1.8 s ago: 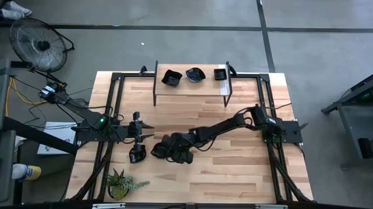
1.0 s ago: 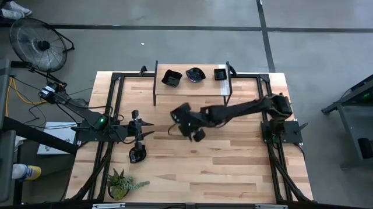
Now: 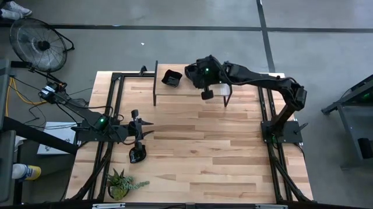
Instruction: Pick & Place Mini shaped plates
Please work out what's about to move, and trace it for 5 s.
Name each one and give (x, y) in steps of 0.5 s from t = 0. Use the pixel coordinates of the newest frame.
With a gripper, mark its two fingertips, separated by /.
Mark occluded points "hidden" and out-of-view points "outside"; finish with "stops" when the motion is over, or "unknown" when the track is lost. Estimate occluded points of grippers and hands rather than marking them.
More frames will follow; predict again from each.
robot's left gripper: (153, 123)/(154, 129) (153, 121)/(154, 126) (153, 121)/(154, 127) (153, 121)/(154, 127) (153, 121)/(154, 127) (153, 122)/(154, 128) (149, 127)/(150, 133) (144, 138)/(145, 143) (138, 144)/(139, 149) (134, 144)/(136, 149) (134, 145)/(135, 150)
robot's right gripper: (193, 81)/(193, 81) (193, 80)/(193, 80) (193, 80)/(193, 80) (194, 81)/(194, 81) (195, 81)/(195, 79) (195, 81)/(194, 78) (195, 83)/(195, 79) (202, 95)/(201, 92) (204, 105)/(203, 102) (203, 109)/(203, 106) (203, 115)/(202, 111)

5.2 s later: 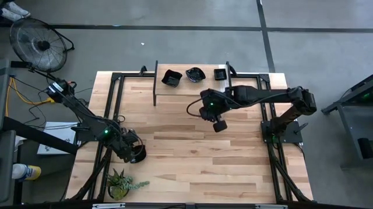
black leaf-shaped mini plate: (138, 154) (137, 153) (139, 154) (143, 153) (152, 147) (159, 135) (164, 127) (169, 119) (174, 112) (180, 109) (180, 108)
robot's left gripper: (135, 145)/(136, 150) (135, 147)/(135, 148) (137, 150)/(137, 150) (141, 146)/(141, 146) (151, 141)/(151, 141) (154, 129)/(154, 129) (154, 120)/(154, 120) (161, 112)/(161, 112) (166, 108)/(166, 108) (173, 106)/(173, 106) (173, 105)/(173, 105)
robot's right gripper: (203, 117)/(202, 114) (203, 117)/(202, 114) (203, 117)/(202, 114) (203, 118)/(202, 114) (200, 125)/(198, 122) (187, 132)/(187, 128) (187, 127)/(187, 124) (183, 124)/(184, 120) (182, 119)/(185, 111) (183, 114)/(186, 107) (184, 112)/(186, 107)

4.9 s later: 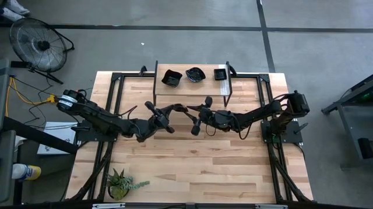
black leaf-shaped mini plate: (180, 108) (181, 106) (182, 105) (183, 104) (183, 104) (183, 106) (182, 109) (193, 97) (199, 87) (203, 77) (200, 72)
robot's left gripper: (172, 105)/(172, 105) (173, 103)/(173, 103) (175, 101)/(175, 101) (175, 101)/(175, 101) (176, 102)/(176, 102) (177, 103)/(178, 104) (175, 102)/(178, 107) (166, 106)/(169, 110) (164, 107)/(166, 111) (158, 107)/(160, 112) (156, 109)/(158, 114)
robot's right gripper: (184, 112)/(186, 107) (185, 108)/(188, 103) (186, 107)/(189, 102) (188, 105)/(190, 102) (188, 104)/(189, 104) (188, 104)/(188, 104) (188, 105)/(188, 105) (198, 93)/(198, 93) (207, 82)/(207, 82) (208, 71)/(208, 71) (203, 63)/(203, 63)

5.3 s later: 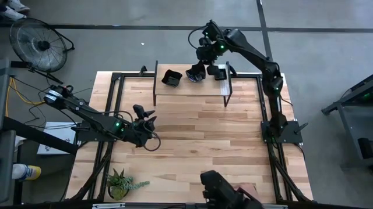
robot's left gripper: (155, 111)/(156, 115) (154, 111)/(156, 115) (154, 111)/(156, 116) (154, 111)/(156, 116) (155, 112)/(156, 117) (154, 112)/(155, 117) (146, 111)/(148, 116) (149, 117)/(150, 122) (151, 108)/(152, 114) (149, 111)/(150, 114) (147, 114)/(147, 115)
robot's right gripper: (199, 64)/(199, 64) (198, 64)/(198, 64) (197, 65)/(197, 65) (197, 65)/(197, 65) (198, 65)/(198, 65) (199, 67)/(198, 63) (200, 84)/(200, 81) (197, 98)/(197, 98) (201, 102)/(201, 102) (206, 110)/(206, 110) (222, 111)/(222, 111)

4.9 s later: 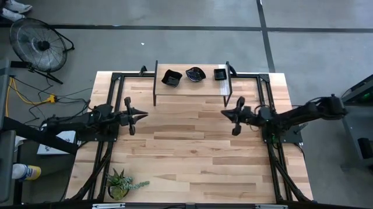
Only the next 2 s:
robot's right gripper: (219, 112)/(219, 112) (228, 113)/(228, 113) (233, 115)/(233, 115) stops

